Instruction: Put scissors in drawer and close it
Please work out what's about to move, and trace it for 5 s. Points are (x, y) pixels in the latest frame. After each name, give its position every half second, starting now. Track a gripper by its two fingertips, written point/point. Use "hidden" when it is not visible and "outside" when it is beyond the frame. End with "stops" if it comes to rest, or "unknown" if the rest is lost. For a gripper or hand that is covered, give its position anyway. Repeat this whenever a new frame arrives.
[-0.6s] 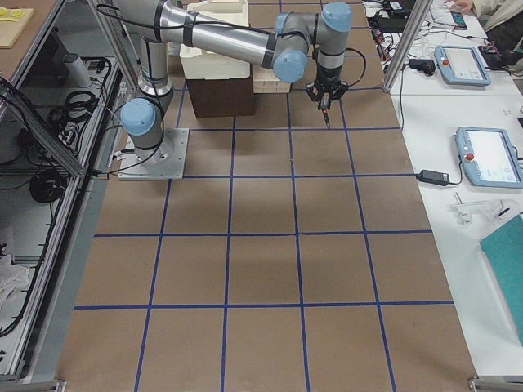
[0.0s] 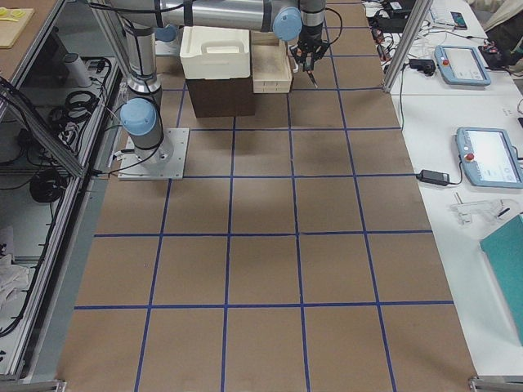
scissors with orange and grey handles: (310, 70) (299, 63) (288, 57) (281, 54) (277, 54) (273, 55) (271, 57) stops
black robot gripper: (305, 69)/(312, 69) (293, 62)/(301, 62) (282, 54)/(289, 55) (275, 51)/(282, 52) (271, 52)/(278, 53) (268, 53)/(275, 54) (266, 48)/(277, 51) (266, 42)/(282, 46) (268, 39)/(288, 44) (285, 52)/(295, 51) (302, 64)/(303, 57)

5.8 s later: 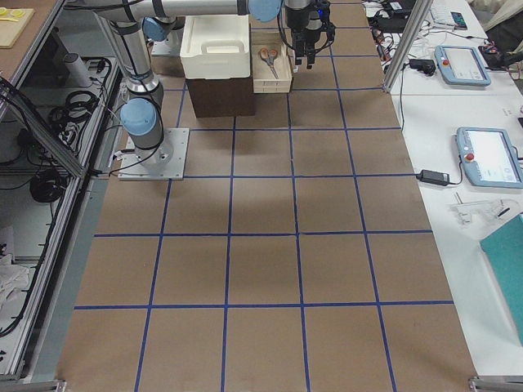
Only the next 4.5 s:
wooden drawer with white handle: (271, 63) (266, 63) (261, 63) (253, 63) (245, 63) (240, 63) (234, 63) stops
black robot gripper: (297, 65)/(310, 68) (294, 65)/(301, 64) (290, 66)/(292, 60) (282, 66)/(291, 60) (279, 65)/(289, 60) (285, 64)/(284, 57) (291, 63)/(279, 53) (292, 64)/(292, 55) stops

